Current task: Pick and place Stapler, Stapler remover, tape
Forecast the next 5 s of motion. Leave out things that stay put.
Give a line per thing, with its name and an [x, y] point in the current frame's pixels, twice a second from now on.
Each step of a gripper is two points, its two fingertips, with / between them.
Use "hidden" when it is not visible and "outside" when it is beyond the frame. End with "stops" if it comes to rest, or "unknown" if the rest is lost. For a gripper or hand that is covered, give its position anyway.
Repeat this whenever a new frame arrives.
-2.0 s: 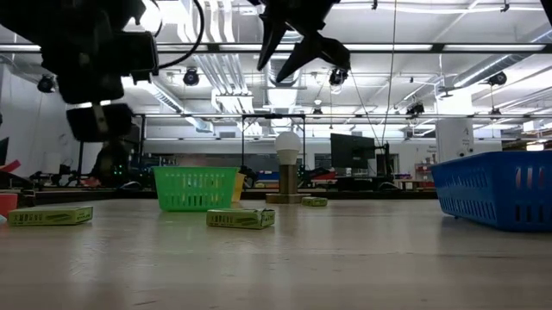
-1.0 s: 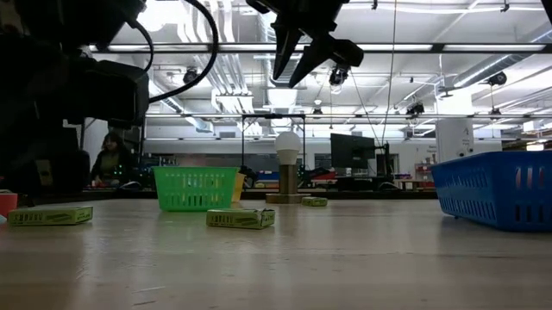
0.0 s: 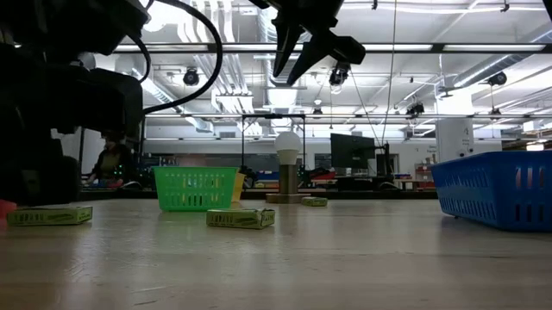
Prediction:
light blue stapler: hidden hidden hidden hidden hidden [210, 164] [223, 114] [205, 164] [205, 176] hidden hidden
green plastic basket: [196, 189] [196, 189] [196, 189] [196, 187] [197, 186] [201, 184] [205, 189] stops
robot's left gripper: outside outside outside [17, 162]/[17, 161] [178, 116]/[178, 116] [210, 152]/[210, 151] [216, 98]/[216, 98] [206, 155]/[207, 155] [204, 159]/[208, 155] [159, 105]/[160, 86] [85, 157]/[87, 147]
robot's right gripper: [277, 78]/[288, 84] [278, 79]/[286, 83] [278, 79]/[287, 83] [279, 79]/[286, 83] [298, 79]/[305, 82] [299, 77]/[305, 79] [299, 78]/[305, 80] [299, 78]/[304, 80] [299, 78]/[304, 80] [299, 78]/[303, 80] [295, 76]/[300, 78]

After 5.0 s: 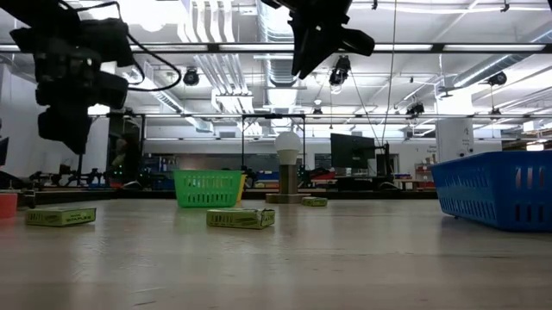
black staple remover: [24, 200] [24, 200] [24, 200] [24, 200] [24, 200] [24, 200] [24, 200] [25, 200] [54, 187] [143, 158] [213, 155]
robot's left gripper: [87, 154]/[88, 143] [65, 180]/[71, 176] [95, 152]/[96, 149] [58, 163]/[56, 162] [76, 173]/[61, 172] [59, 187]/[35, 186] [56, 198]/[31, 199] [42, 207]/[27, 206] [43, 198]/[42, 198] [153, 151]/[153, 151] [212, 154]/[212, 154]
robot's right gripper: [296, 77]/[301, 79] [291, 74]/[296, 76] [282, 71]/[286, 73] [282, 71]/[284, 73] [281, 71]/[282, 73] [280, 72]/[282, 74] [280, 72]/[282, 74] [280, 72]/[282, 74] [278, 71]/[280, 73] [282, 65]/[284, 67] [283, 66]/[285, 68]

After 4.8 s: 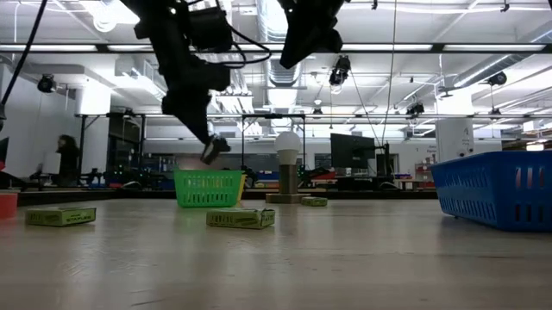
black staple remover: [215, 149] [209, 168] [204, 186] [201, 197] stops
red tape roll: [2, 206] [2, 206] [2, 206] [2, 206] [2, 206] [15, 196] [50, 178] [171, 127] [292, 77] [374, 67] [431, 84]
robot's left gripper: [208, 142]/[208, 142] [211, 171]/[212, 170] [175, 144]/[181, 137] [59, 141]/[71, 133] outside outside [31, 197]/[32, 195] [189, 69]/[190, 63] [291, 63]/[293, 57] [368, 89]/[371, 85] [412, 86]/[418, 82]
robot's right gripper: [283, 66]/[285, 68] [283, 66]/[285, 68] [285, 67]/[287, 69] [282, 66]/[283, 67] [282, 66]/[283, 67] [302, 76]/[304, 78] [354, 84]/[355, 85] [374, 66]/[376, 68] [394, 16]/[396, 18] outside outside

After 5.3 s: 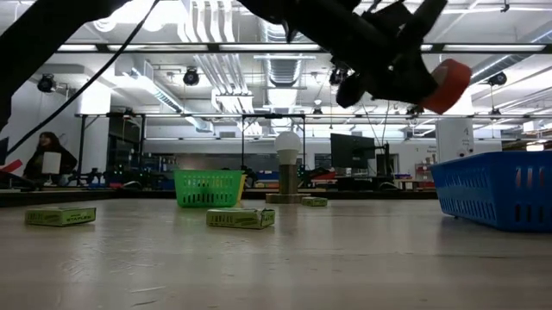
red tape roll: [445, 86] [344, 38] [309, 18] [306, 12] [354, 25] [426, 49] [478, 109] hidden hidden hidden hidden
robot's left gripper: [431, 83]/[437, 78] [315, 41]/[318, 40] [294, 22]/[297, 19] [294, 20]/[297, 17] [292, 18]/[297, 13] [274, 32]/[278, 24] [266, 56]/[270, 48] [270, 56]/[274, 46] [258, 83]/[253, 71] [243, 149]/[221, 138] [261, 178]/[239, 176]
robot's right gripper: outside outside outside outside/[315, 19] outside/[332, 7] [435, 33]/[438, 42] [482, 94]/[476, 99] [507, 149]/[500, 152] [484, 117]/[474, 129] [407, 44]/[408, 60] [395, 37]/[399, 51]

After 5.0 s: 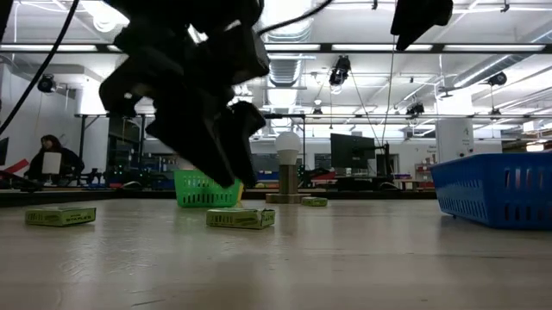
green staple box: [241, 218] [247, 211] [258, 172] [240, 132] [210, 163] hidden hidden hidden hidden hidden hidden
green staple box: [60, 216] [60, 216] [60, 216] [60, 216] [60, 216] [60, 216] [60, 216] [60, 216] [61, 216] [73, 210] [130, 178]
robot's left gripper: [261, 173]/[239, 171] [257, 217]/[243, 219] [267, 173]/[265, 170] [239, 131]/[243, 127] [207, 171]/[215, 168] [203, 178]/[215, 176] [201, 143]/[208, 136] [141, 137]/[115, 124] [102, 198]/[59, 189] [100, 227]/[59, 226] [133, 199]/[122, 197]
robot's right gripper: [395, 37]/[399, 51] [394, 37]/[399, 51] [382, 33]/[389, 44] [370, 21]/[378, 29] [364, 18]/[371, 24] [355, 13]/[362, 19] outside/[345, 6] [330, 1]/[338, 8] [318, 19]/[325, 25] [305, 17]/[310, 22] [308, 15]/[312, 18]

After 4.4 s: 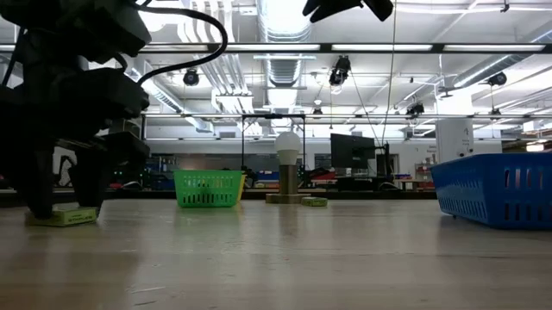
green staple box: [61, 216] [118, 185] [176, 153] [196, 161] hidden hidden hidden hidden hidden hidden hidden
green staple box: [315, 201] [315, 201] [315, 201] [315, 201] [315, 201] [315, 201] [315, 201] [315, 201] [311, 201] [285, 136] hidden
robot's left gripper: [97, 227]/[49, 225] [108, 216]/[91, 215] [205, 141]/[208, 140] [197, 157]/[206, 153] [202, 174]/[215, 168] [212, 116]/[224, 100] [195, 68]/[203, 48] [190, 61]/[197, 39] [189, 63]/[196, 42] [192, 59]/[197, 35] outside
robot's right gripper: [304, 18]/[310, 23] [307, 15]/[311, 18] [312, 9]/[316, 12] [313, 7]/[316, 10] [318, 29]/[322, 32] [313, 92]/[333, 106] [293, 160]/[327, 173] [294, 201]/[325, 202] [300, 206]/[314, 206] [278, 147]/[287, 152] outside

